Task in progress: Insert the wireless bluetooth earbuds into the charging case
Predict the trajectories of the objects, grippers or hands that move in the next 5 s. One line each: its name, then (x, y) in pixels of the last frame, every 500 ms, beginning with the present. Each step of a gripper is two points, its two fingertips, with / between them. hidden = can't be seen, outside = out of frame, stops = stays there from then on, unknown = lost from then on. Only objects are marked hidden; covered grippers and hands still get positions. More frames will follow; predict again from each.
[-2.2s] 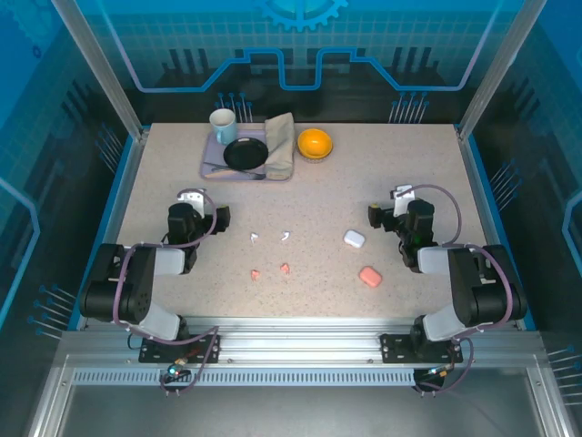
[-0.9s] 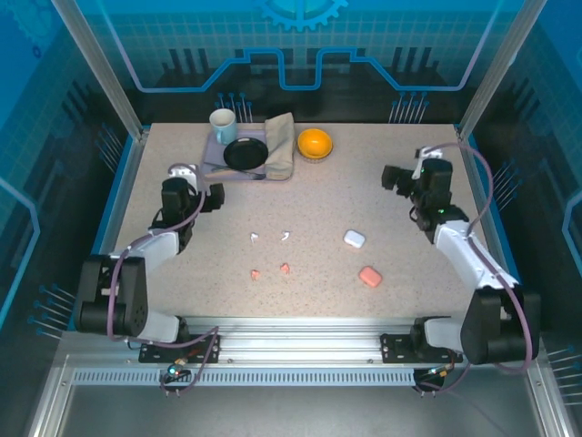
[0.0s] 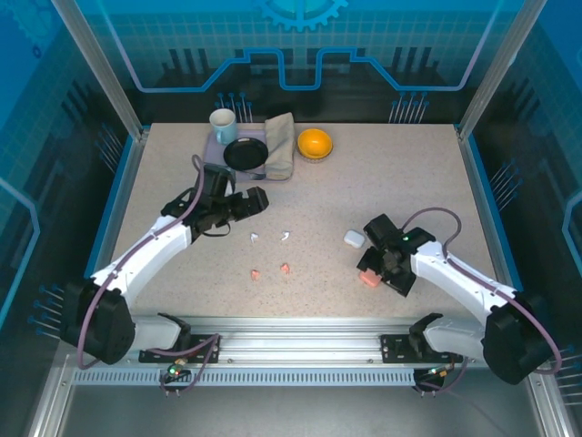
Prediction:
pink charging case: (370, 277) (370, 277) (370, 277) (370, 277) (370, 277) (370, 277) (365, 273) (360, 270) (338, 241) (315, 214) (305, 208)
robot's left gripper: (235, 212)/(263, 201) (259, 219)/(287, 211) (267, 222)/(297, 216) (272, 225)/(302, 220) (274, 224)/(304, 220) (276, 224)/(305, 219) (276, 224)/(305, 219) (278, 225)/(307, 221) (283, 237)/(305, 232) (287, 223)/(305, 218) (296, 218)/(309, 213)
robot's right gripper: (368, 269)/(395, 286) (361, 265)/(387, 283) (360, 266)/(384, 284) (361, 269)/(383, 285) (361, 269)/(383, 285) (361, 272)/(382, 285) (359, 272)/(381, 286) (355, 271)/(371, 281) (329, 229)/(343, 241) (308, 205)/(319, 220) (300, 200)/(310, 215)

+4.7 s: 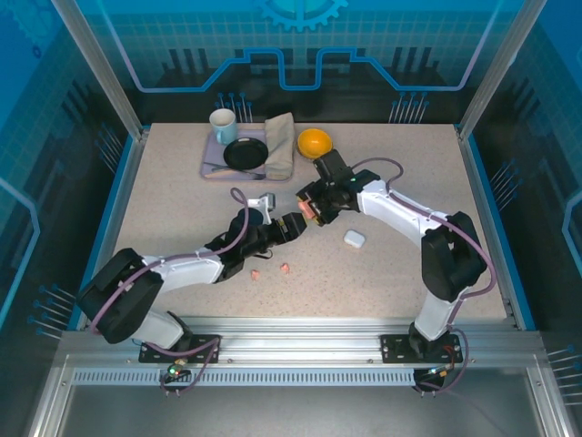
pink charging case: (307, 209) (304, 208) (304, 208) (304, 207) (302, 202) (295, 198) (298, 204) (299, 200) (299, 196) stops
robot's left gripper: (290, 224)/(305, 219) (298, 215)/(310, 210) (300, 212)/(309, 209) (302, 210)/(306, 208) (298, 208)/(302, 207) (292, 203)/(295, 203) (294, 209)/(296, 209) (293, 205)/(295, 205) (294, 201)/(296, 201) stops
robot's right gripper: (302, 201)/(312, 216) (300, 200)/(310, 215) (299, 201)/(309, 215) (299, 199)/(309, 213) (315, 179)/(330, 202) (318, 199)/(335, 204) (301, 203)/(315, 204) (323, 216)/(334, 220) (321, 206)/(327, 209) (310, 203)/(315, 205) (306, 198)/(311, 199)

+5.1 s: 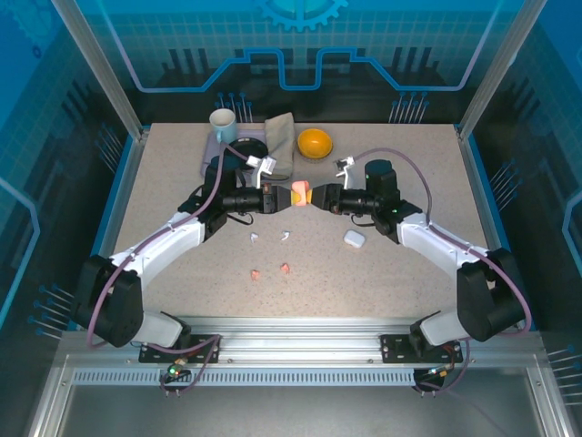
pink charging case: (300, 193) (301, 193) (301, 194) (312, 180) (309, 193) (304, 213) (303, 213) (301, 213) (301, 213) (301, 214) (287, 209)
robot's left gripper: (296, 198)/(298, 198) (296, 198)/(298, 198) (297, 199)/(299, 198) (288, 193)/(301, 193) (286, 175)/(298, 179) (289, 208)/(294, 207) (293, 215)/(298, 214) (299, 218)/(302, 217) (299, 219)/(301, 218) (299, 219)/(300, 219) (286, 221)/(288, 221)
robot's right gripper: (306, 197)/(310, 198) (306, 198)/(309, 199) (307, 201)/(307, 201) (317, 190)/(317, 190) (316, 198)/(316, 198) (315, 210)/(315, 210) (313, 209)/(313, 209) (310, 209)/(310, 209) (310, 209)/(310, 209) (310, 210)/(310, 209) (327, 197)/(341, 188)

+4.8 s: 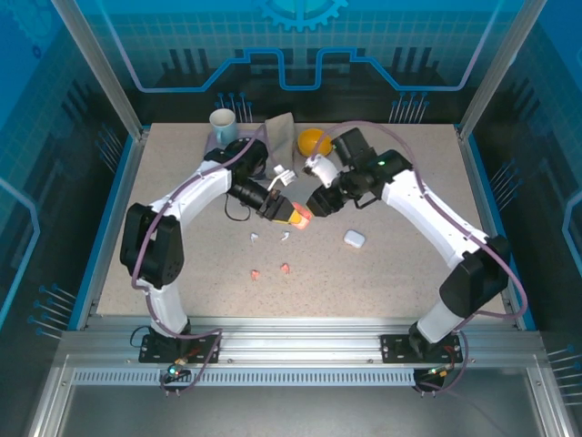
pink charging case: (300, 216) (268, 198) (220, 180) (207, 174) (194, 169) (192, 168) (191, 168) (191, 168) (193, 170) (200, 172) (216, 171)
robot's left gripper: (297, 222)/(298, 222) (269, 204)/(272, 206) (222, 186)/(228, 187) (200, 176)/(207, 175) (194, 172)/(201, 171) (194, 172)/(200, 171) (193, 172)/(200, 170) (192, 172)/(199, 170) (195, 174)/(201, 173) (198, 177)/(205, 176) (222, 180)/(228, 182)
robot's right gripper: (310, 208)/(318, 199) (315, 231)/(331, 225) (287, 263)/(304, 257) (249, 259)/(269, 260) (245, 265)/(264, 268) (250, 271)/(267, 274) (249, 273)/(263, 275) (249, 273)/(261, 275) (252, 273)/(258, 273) (267, 264)/(273, 264) (297, 222)/(303, 224)

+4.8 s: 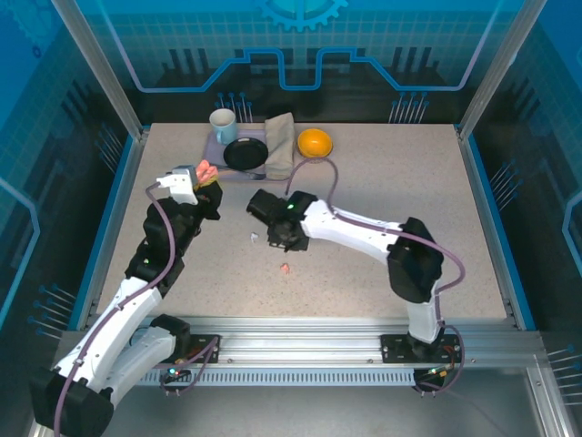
pink charging case: (206, 173) (229, 169) (252, 164) (275, 160) (275, 158) (275, 158) (278, 162) (281, 163) (282, 166) (280, 165) (274, 165)
robot's left gripper: (208, 178)/(214, 178) (250, 191)/(255, 194) (270, 181)/(276, 184) (277, 164)/(284, 167) (278, 163)/(284, 167) (278, 163)/(285, 166) (279, 166)/(286, 170) (282, 168)/(288, 172) (283, 170)/(289, 174) (281, 169)/(288, 173) (274, 169)/(280, 173)
robot's right gripper: (284, 241)/(290, 242) (311, 189)/(317, 191) (309, 156)/(316, 158) (289, 155)/(295, 156) (280, 153)/(286, 154) (275, 159)/(280, 160) (277, 163)/(282, 164) (281, 167)/(286, 167) (280, 169)/(289, 170) (278, 166)/(292, 169) (318, 166)/(337, 174)

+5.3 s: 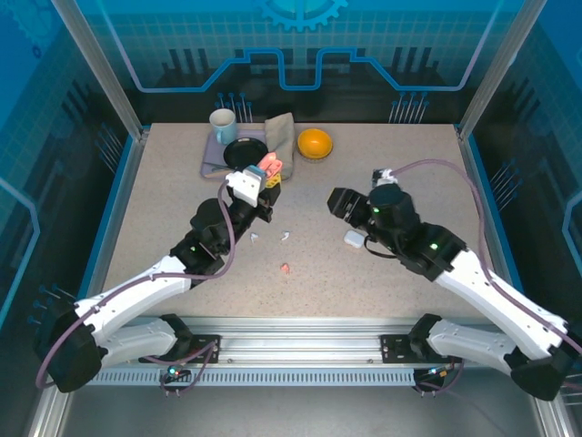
pink charging case: (270, 167) (236, 160) (228, 163) (228, 163) (227, 163) (228, 163) (232, 165) (248, 170) (268, 173) (273, 169) (278, 166)
first pink earbud: (276, 166) (243, 159) (235, 161) (234, 161) (234, 161) (234, 161) (238, 163) (255, 170) (274, 174) hidden hidden
robot's left gripper: (269, 171)/(276, 174) (238, 165)/(245, 167) (229, 167)/(236, 169) (228, 168)/(235, 170) (228, 168)/(235, 169) (229, 168)/(236, 170) (230, 169)/(237, 170) (249, 176)/(255, 179) (282, 182)/(287, 186) (287, 177)/(292, 181) (280, 170)/(286, 174)
robot's right gripper: (335, 194)/(354, 203) (292, 250)/(313, 248) (275, 265)/(290, 256) (279, 271)/(293, 262) (281, 270)/(293, 263) (282, 269)/(289, 266) (290, 264)/(296, 261) (307, 211)/(313, 209) (310, 149)/(317, 147) (294, 150)/(301, 146) (289, 155)/(295, 152)

